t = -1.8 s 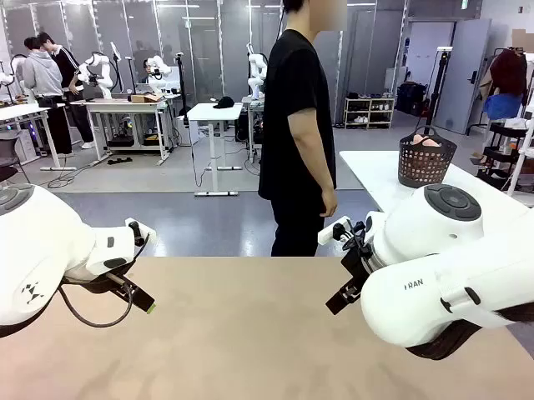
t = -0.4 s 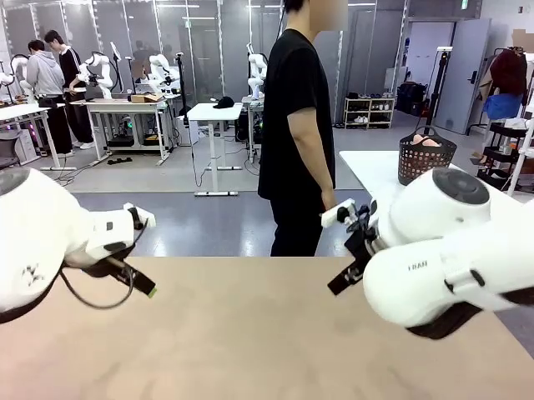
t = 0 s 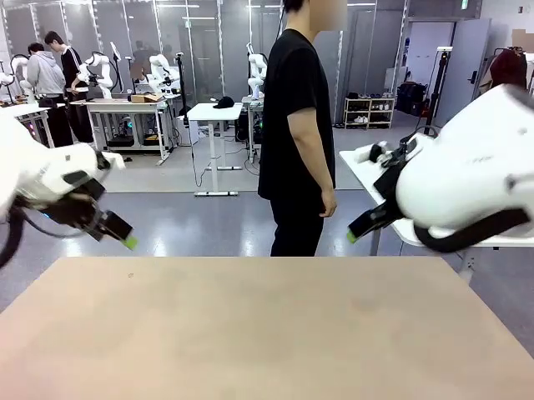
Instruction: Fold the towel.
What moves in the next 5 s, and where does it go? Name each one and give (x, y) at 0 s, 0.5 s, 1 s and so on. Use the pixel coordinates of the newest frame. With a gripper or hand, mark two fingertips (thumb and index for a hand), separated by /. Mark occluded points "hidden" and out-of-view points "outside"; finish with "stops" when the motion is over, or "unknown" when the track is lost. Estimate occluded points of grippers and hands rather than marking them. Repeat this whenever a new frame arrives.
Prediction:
black perforated basket: (426, 161) (426, 161) (426, 161) (426, 161) (426, 161) (426, 161) (425, 161) (405, 159) (369, 152) (319, 180) (327, 214)
pink towel: hidden (426, 156) (426, 156) (426, 156) (426, 156) (426, 156) (425, 156) (405, 153) (371, 147) (322, 175) (330, 210)
hand on the left: (334, 212)/(326, 216) (334, 212)/(325, 216) (333, 212)/(325, 216) (334, 212)/(325, 216) (362, 177)/(357, 184) (401, 150)/(405, 161) (417, 147)/(425, 158) (388, 149)/(398, 161) (338, 143)/(351, 159) (284, 153)/(287, 176) (307, 173)/(304, 196)
hand on the right: outside outside outside outside outside outside outside (369, 138)/(377, 141) (351, 127)/(357, 131) (317, 149)/(328, 152) (332, 175)/(344, 179)
robot's left gripper: (131, 244)/(102, 235) (71, 213)/(49, 219) outside outside outside stops
robot's right gripper: (383, 224)/(353, 236) (445, 210)/(421, 209) outside outside stops

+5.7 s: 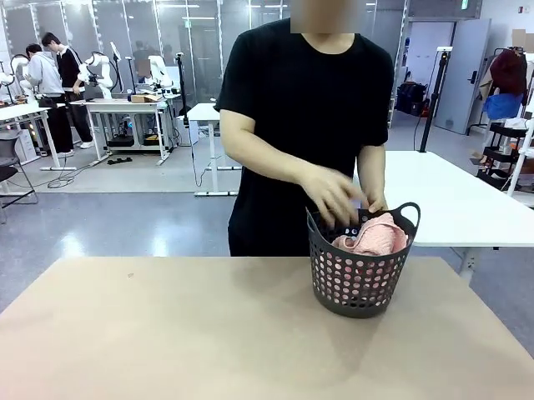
black perforated basket: (360, 261) (360, 261) (361, 262) (363, 262) (373, 260) (377, 257) stops
pink towel: (363, 258) (364, 260) (333, 190) (208, 177) (192, 282) (199, 292) (211, 278) (227, 254) (223, 240) stops
hand on the left: (366, 202)/(356, 222) (367, 241)/(361, 255) (309, 173)/(305, 190) (170, 142)/(156, 153) (218, 243)/(203, 263) (221, 249)/(214, 258) (229, 194)/(227, 202) (241, 176)/(242, 184) (192, 198)/(196, 208) (140, 165)/(147, 177) (141, 175)/(149, 186)
hand on the right: (371, 209)/(383, 216) (371, 210)/(383, 216) outside (382, 209)/(379, 218) (394, 213)/(407, 215) (398, 202)/(410, 204) (331, 171)/(343, 186) (261, 152)/(256, 166) (287, 154)/(276, 161) (306, 189)/(294, 199) (322, 180)/(313, 193)

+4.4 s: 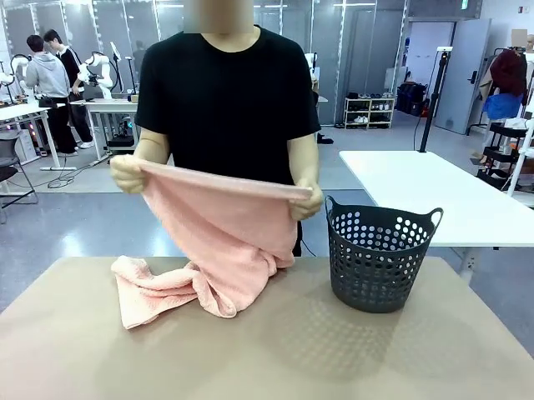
pink towel: (215, 238) (219, 238) (221, 238) (225, 238) (226, 237) (226, 236) stops
hand on the left: (139, 162)/(145, 175) (143, 175)/(152, 185) (130, 177)/(138, 192) (128, 177)/(130, 191) (127, 176)/(124, 187) (128, 175)/(124, 185) (125, 174)/(123, 184) (125, 173)/(124, 182) stops
hand on the right: (302, 191)/(290, 201) (320, 180)/(310, 193) (332, 181)/(324, 194) (345, 179)/(339, 193) (346, 181)/(347, 194) (346, 180)/(348, 193) (344, 179)/(344, 190) (343, 178)/(343, 189) (341, 175)/(342, 185) stops
robot's left gripper: outside outside outside outside outside/(8, 123) (20, 157)/(50, 125) (41, 155)/(66, 122) (43, 156)/(69, 123) (81, 152)/(104, 123) (117, 163)/(135, 134) (141, 177)/(156, 148)
robot's right gripper: outside outside outside outside (451, 102)/(458, 122) (413, 104)/(427, 135) (407, 102)/(421, 135) (401, 102)/(416, 136) (357, 95)/(372, 130) (328, 115)/(340, 147) (314, 151)/(325, 179)

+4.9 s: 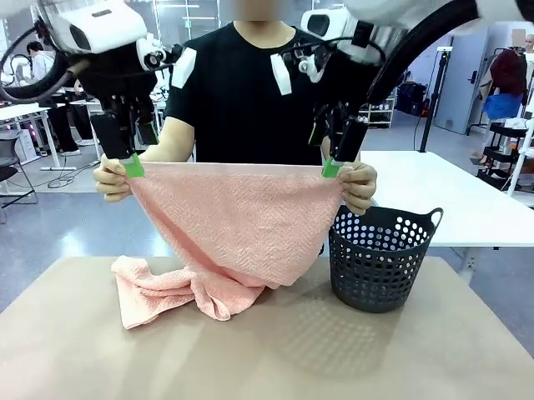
hand on the left: (125, 170)/(125, 180) (124, 168)/(124, 178) (124, 168)/(124, 178) (124, 169)/(124, 179) (124, 171)/(124, 181) (123, 170)/(124, 182) (133, 203)/(129, 213) (145, 245)/(137, 252) (157, 270)/(145, 275) (168, 226)/(157, 234) (179, 182)/(169, 192)
robot's left gripper: (138, 174)/(154, 145) (139, 188)/(153, 159) (145, 197)/(153, 177) (146, 197)/(150, 188) (149, 194)/(149, 193) stops
robot's right gripper: (315, 146)/(327, 175) (308, 162)/(319, 189) (299, 180)/(309, 205) (305, 192)/(311, 208) (308, 201)/(309, 203) stops

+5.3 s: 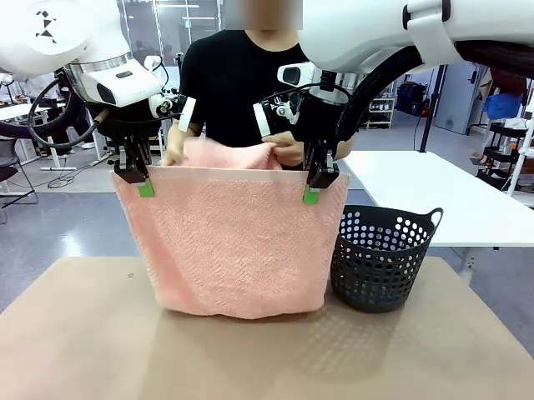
hand on the left: (185, 156)/(176, 168) (166, 135)/(158, 142) (168, 134)/(156, 144) (160, 144)/(145, 154) (125, 152)/(118, 167) (121, 164)/(124, 185) (122, 165)/(126, 181) (124, 164)/(129, 179) (128, 161)/(131, 177) (134, 157)/(136, 170) (128, 153)/(134, 165)
hand on the right: (264, 139)/(274, 151) (281, 155)/(287, 166) (315, 150)/(321, 161) (331, 158)/(337, 170) (338, 157)/(345, 172) (338, 153)/(340, 176) (340, 164)/(337, 181) (340, 167)/(335, 181) (339, 164)/(335, 179) (342, 164)/(336, 175) (341, 158)/(334, 168)
robot's left gripper: (150, 194)/(150, 194) (150, 194)/(150, 194) (150, 194)/(150, 194) (150, 194)/(150, 194) (150, 194)/(150, 194) (150, 194)/(150, 194) (150, 194)/(150, 194) (149, 196)/(151, 192) (143, 196)/(153, 169) (136, 168)/(144, 136) (133, 144)/(139, 107)
robot's right gripper: (308, 202)/(308, 202) (308, 202)/(308, 202) (308, 202)/(308, 202) (308, 202)/(308, 202) (308, 202)/(308, 202) (308, 202)/(308, 202) (308, 202)/(308, 202) (308, 202)/(308, 202) (306, 182)/(314, 204) (310, 148)/(318, 176) (322, 110)/(330, 145)

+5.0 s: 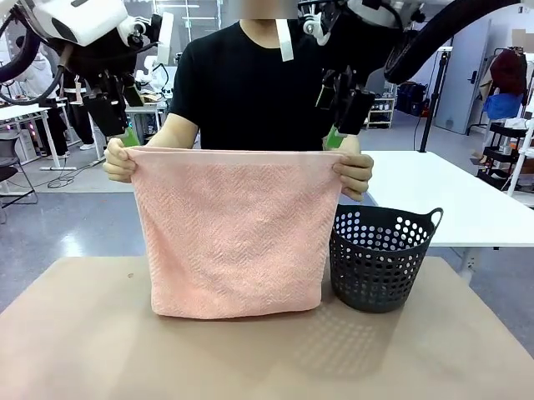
pink towel: (236, 230) (236, 226) (237, 223) (237, 223) (237, 224) (236, 227) (237, 230) (235, 230) (235, 229) (235, 213) (237, 186)
hand on the left: (128, 153)/(134, 165) (129, 150)/(132, 162) (130, 146)/(129, 159) (130, 146)/(129, 159) (130, 147)/(129, 159) (131, 149)/(133, 162) (130, 150)/(134, 166) (140, 227)/(133, 247) outside outside (167, 127)/(163, 138)
hand on the right: (341, 158)/(334, 168) (342, 153)/(337, 163) (345, 149)/(342, 159) (345, 148)/(343, 159) (345, 150)/(343, 160) (345, 151)/(343, 162) (345, 153)/(341, 166) outside outside outside (315, 119)/(325, 130)
robot's left gripper: (133, 144)/(139, 107) (141, 152)/(149, 117) (152, 169)/(162, 140) (160, 180)/(167, 162) (158, 177)/(162, 167) (161, 174)/(161, 173) stops
robot's right gripper: (322, 110)/(330, 145) (323, 123)/(330, 156) (316, 140)/(322, 169) (315, 158)/(321, 182) (317, 169)/(321, 186) (318, 177)/(319, 179) stops

